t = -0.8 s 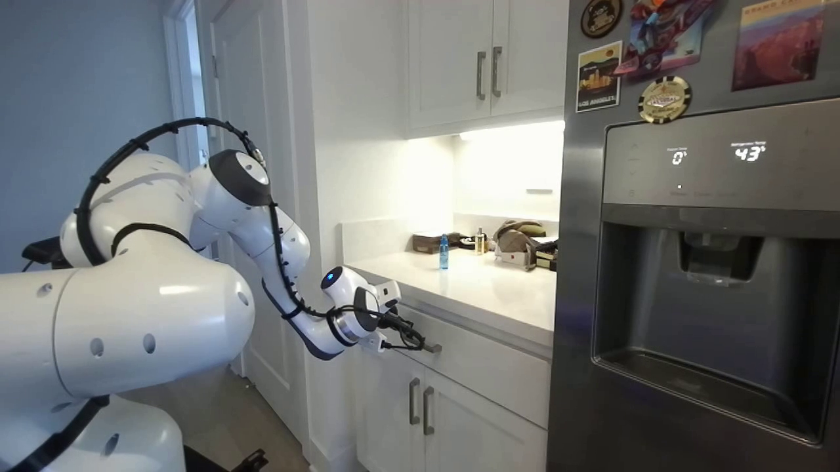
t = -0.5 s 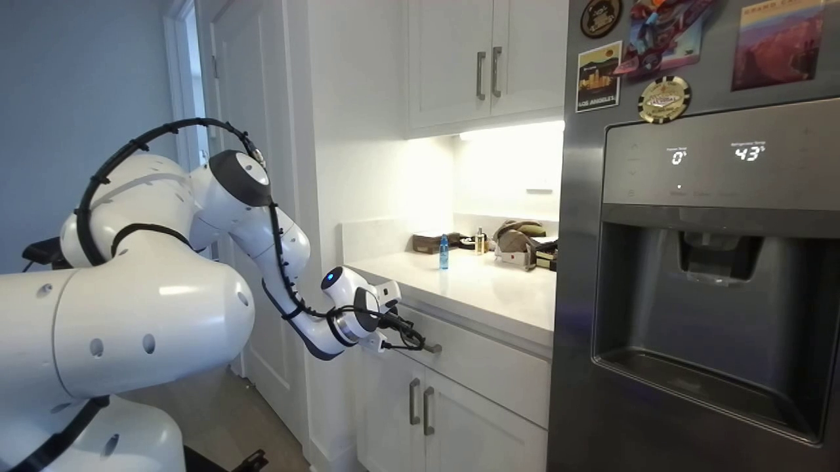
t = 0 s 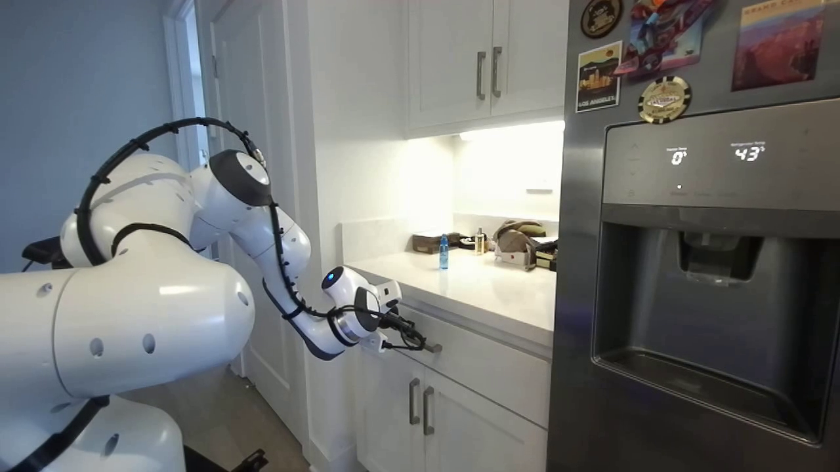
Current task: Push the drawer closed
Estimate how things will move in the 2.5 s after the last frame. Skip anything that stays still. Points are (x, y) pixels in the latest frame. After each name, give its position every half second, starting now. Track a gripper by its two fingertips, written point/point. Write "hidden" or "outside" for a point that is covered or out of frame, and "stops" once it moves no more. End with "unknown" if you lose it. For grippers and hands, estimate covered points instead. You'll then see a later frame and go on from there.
gripper: (413, 334)/(410, 333) (400, 305)/(385, 303) (367, 302)/(341, 298) (345, 309)/(318, 302) (347, 248)/(321, 243) unknown

